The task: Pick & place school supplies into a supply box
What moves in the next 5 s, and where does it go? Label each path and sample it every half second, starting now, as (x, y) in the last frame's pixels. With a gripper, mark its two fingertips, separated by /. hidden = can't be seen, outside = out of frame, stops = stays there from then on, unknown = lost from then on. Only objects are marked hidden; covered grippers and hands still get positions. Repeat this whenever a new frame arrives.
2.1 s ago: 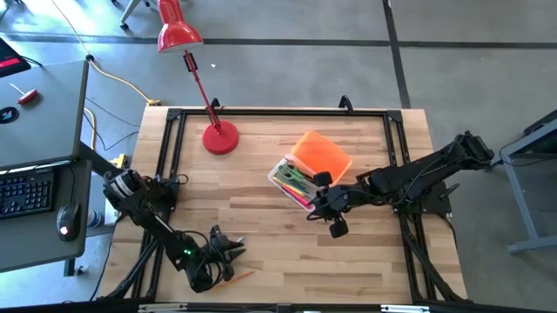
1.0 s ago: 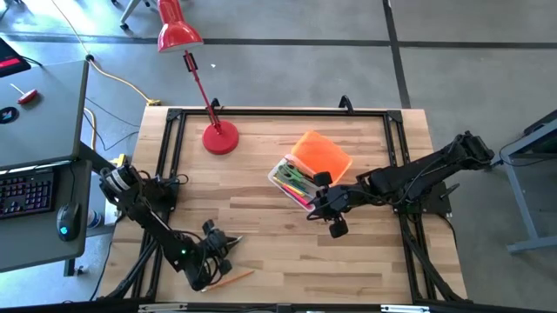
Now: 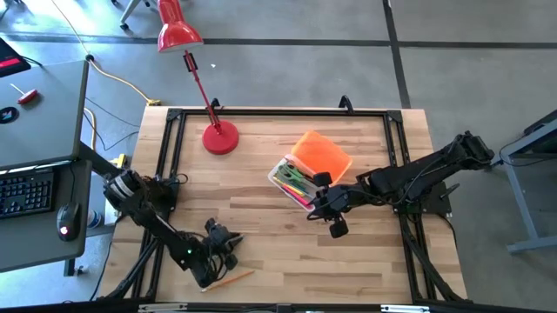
robot's left gripper: (237, 232)/(240, 237) (239, 232)/(240, 234) (246, 229)/(247, 230) (265, 209)/(266, 210) (309, 177)/(309, 180) (317, 184)/(317, 187) (316, 180)/(316, 184) (316, 183)/(315, 187) (317, 176)/(317, 179) (321, 184)/(321, 188) (318, 181)/(318, 185)
robot's right gripper: (310, 214)/(308, 207) (311, 214)/(309, 208) (314, 215)/(312, 208) (344, 207)/(342, 200) (355, 203)/(353, 195) (355, 201)/(353, 193) stops

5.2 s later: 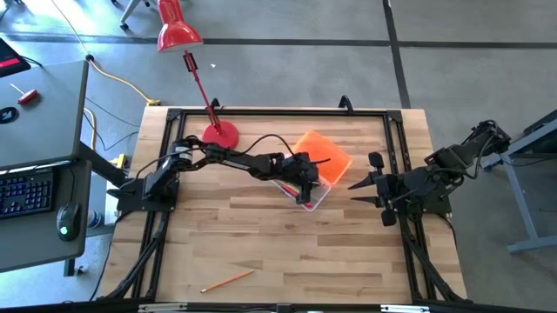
orange pencil: (228, 281) (228, 281) (228, 281) (228, 281) (228, 281) (228, 281) (228, 281) (235, 260) (254, 229) (295, 188) (299, 177)
robot's left gripper: (318, 178)/(318, 186) (325, 177)/(325, 185) (292, 172)/(292, 177) (269, 164)/(271, 170) (267, 170)/(268, 176) (266, 170)/(267, 176) (266, 170)/(267, 176) (266, 171)/(267, 177) (268, 175)/(269, 181) (270, 170)/(271, 176) (272, 164)/(273, 169)
robot's right gripper: (352, 198)/(350, 191) (345, 206)/(343, 199) (318, 230)/(316, 223) (274, 276)/(271, 269) (250, 288)/(247, 282) (241, 281)/(239, 275) (245, 279)/(242, 273) (244, 274)/(244, 273) (262, 233)/(262, 232) (324, 179)/(324, 179) (313, 190)/(313, 190)

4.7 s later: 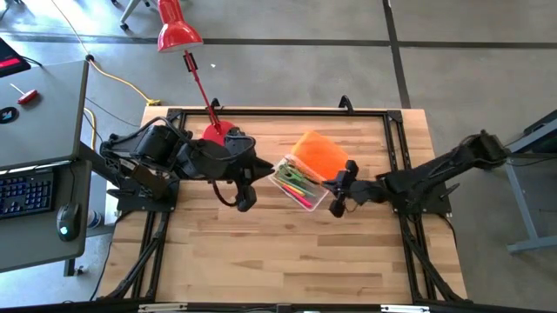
orange pencil: (304, 176) (296, 178) (294, 182) (294, 182) (294, 182) (294, 183) (294, 183) (294, 183) (293, 181) stops
robot's left gripper: (272, 165)/(273, 170) (272, 164)/(273, 169) (271, 165)/(273, 171) (271, 165)/(273, 171) (272, 159)/(274, 164) (279, 168)/(281, 171) (266, 197)/(267, 198) (285, 210)/(285, 210) (286, 191)/(286, 191) stops
robot's right gripper: (322, 184)/(322, 183) (310, 189)/(310, 189) (303, 189)/(304, 186) (327, 166)/(329, 161) (346, 174)/(348, 172) (355, 157)/(356, 157) (357, 157)/(357, 157) (357, 160)/(357, 160) (345, 158)/(345, 158) (342, 154)/(342, 154) (336, 158)/(336, 158)

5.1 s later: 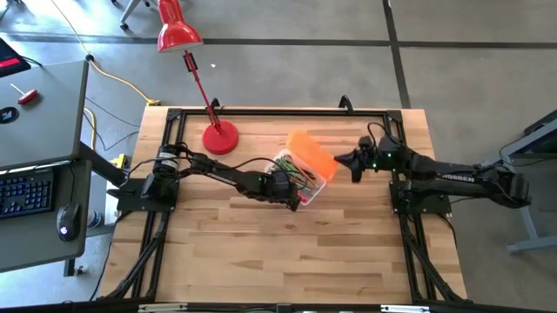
clear supply box with orange lid: (302, 167) (307, 168) (309, 167) (309, 167) (309, 167) (311, 172) (316, 180) (319, 183) (320, 181) (319, 179) (317, 176)
robot's left gripper: (286, 189)/(287, 189) (295, 189)/(295, 189) (289, 175)/(289, 175) (291, 147)/(292, 147) (296, 154)/(296, 154) (295, 163)/(296, 164) (297, 184)/(298, 184) (300, 181)/(301, 182) (302, 167)/(303, 167) (293, 171)/(294, 171) (292, 178)/(293, 178)
robot's right gripper: (334, 162)/(334, 162) (330, 179)/(330, 179) (328, 173)/(328, 173) (319, 181)/(319, 180) (320, 181)/(320, 181) (328, 180)/(328, 180) (333, 168)/(333, 168) (327, 185)/(327, 185) (336, 190)/(336, 190) (338, 187)/(338, 187) (339, 179)/(339, 179)

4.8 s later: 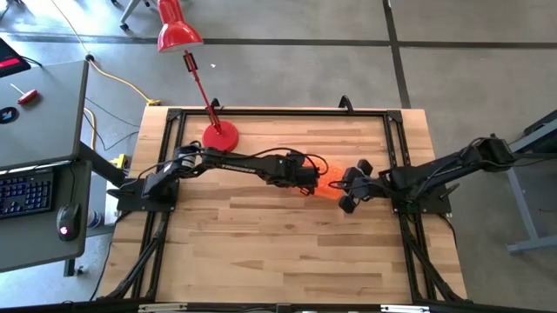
robot's left gripper: (292, 175)/(293, 176) (292, 177)/(293, 178) (281, 156)/(283, 157) (218, 140)/(219, 142) (223, 166)/(224, 166) (216, 169)/(216, 169) (215, 176)/(215, 180) (221, 180)/(221, 181) stops
robot's right gripper: (338, 184)/(338, 184) (339, 174)/(339, 174) (340, 164)/(340, 164) (367, 159)/(367, 159) (368, 177)/(368, 177) (370, 178)/(370, 178) (367, 180)/(367, 180) (364, 180)/(364, 180) (353, 186)/(353, 186) stops

